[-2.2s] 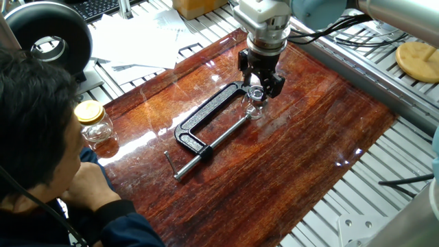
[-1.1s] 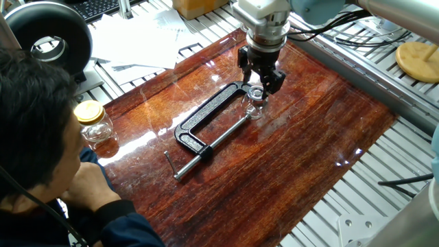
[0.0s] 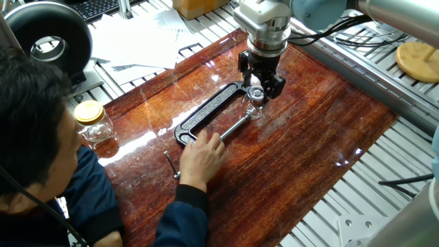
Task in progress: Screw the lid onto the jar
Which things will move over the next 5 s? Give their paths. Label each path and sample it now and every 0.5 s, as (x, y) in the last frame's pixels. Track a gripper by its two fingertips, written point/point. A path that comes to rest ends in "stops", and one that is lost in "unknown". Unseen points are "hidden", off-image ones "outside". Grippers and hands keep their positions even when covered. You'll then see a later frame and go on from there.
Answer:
gripper: (263, 101)/(246, 87) (264, 103)/(248, 89) (265, 105)/(249, 90) (265, 105)/(250, 91) (264, 105)/(251, 93) (262, 104)/(251, 93) (261, 103)/(251, 92) (262, 103)/(254, 93) stops

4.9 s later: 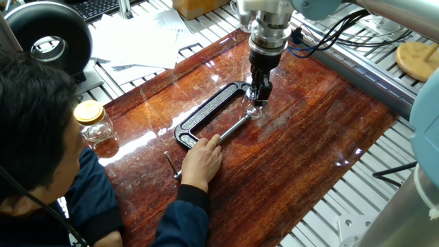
gripper: (258, 104)/(255, 94) (256, 104)/(255, 93) (255, 103)/(256, 93) (253, 103)/(257, 93) (252, 104)/(258, 90) (250, 104)/(258, 88) (249, 106)/(257, 89) (252, 105)/(256, 87) (256, 105)/(253, 86) (257, 101)/(251, 82) (260, 101)/(249, 81)

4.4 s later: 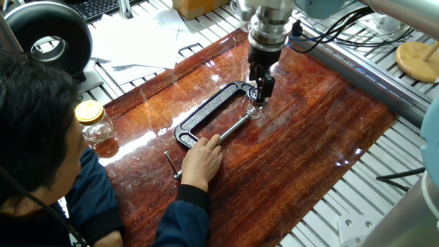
gripper: (257, 102)/(251, 82) (259, 101)/(250, 81) (261, 103)/(248, 84) (264, 102)/(248, 84) (264, 103)/(249, 85) (263, 103)/(249, 87) (262, 103)/(250, 89) (261, 102)/(251, 90) (260, 102)/(253, 92) (261, 103)/(256, 93) (261, 103)/(257, 93)

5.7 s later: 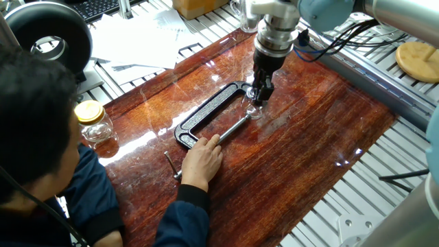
gripper: (263, 100)/(262, 93) (264, 100)/(264, 93) (259, 105)/(263, 93) (255, 102)/(263, 84) (251, 100)/(259, 80) (252, 101)/(254, 80) (261, 102)/(249, 81) (269, 103)/(251, 84) (271, 102)/(252, 86) (270, 104)/(253, 89) (266, 103)/(255, 93)

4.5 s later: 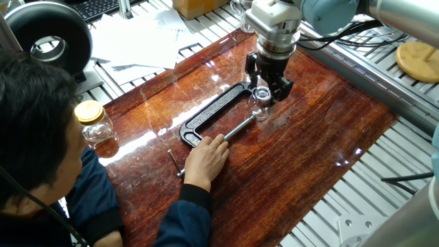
gripper: (269, 104)/(253, 89) (266, 103)/(256, 93) (265, 103)/(257, 94) (264, 107)/(259, 97) (263, 107)/(262, 96) (262, 107)/(262, 88) (259, 105)/(259, 83) (258, 104)/(258, 82) (262, 86)/(262, 86) (250, 84)/(250, 83) (246, 84)/(247, 83)

